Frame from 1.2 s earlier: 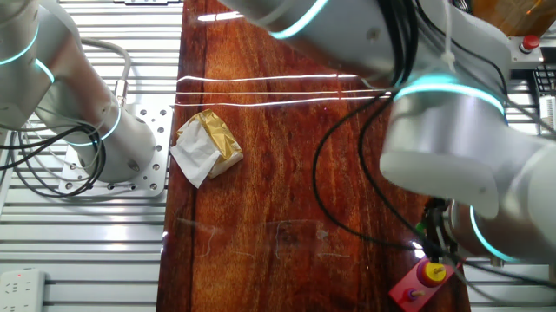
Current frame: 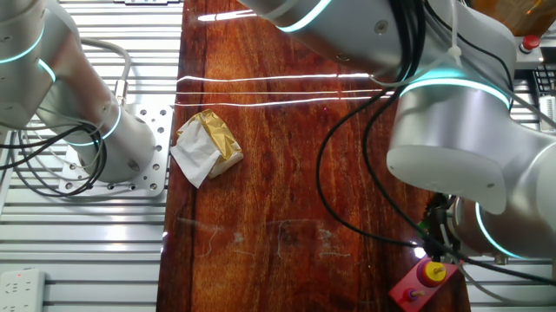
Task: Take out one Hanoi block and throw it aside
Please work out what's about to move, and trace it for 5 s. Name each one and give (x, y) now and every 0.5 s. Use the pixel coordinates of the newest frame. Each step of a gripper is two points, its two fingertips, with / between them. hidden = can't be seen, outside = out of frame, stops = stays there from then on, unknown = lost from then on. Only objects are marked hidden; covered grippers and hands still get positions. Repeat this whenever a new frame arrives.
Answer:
green Hanoi ring: (426, 229) (425, 230) (425, 230) (424, 229) (422, 228) (414, 222) (407, 222) (400, 224) (394, 226) stops
gripper: (426, 220)/(425, 236) (425, 220)/(425, 236) (425, 220)/(426, 236) (425, 220)/(427, 236) (424, 219)/(426, 235) (418, 215)/(420, 230) (403, 211)/(406, 226) (400, 202)/(405, 226) (392, 183)/(396, 211) (394, 187)/(396, 206) (396, 187)/(400, 204)

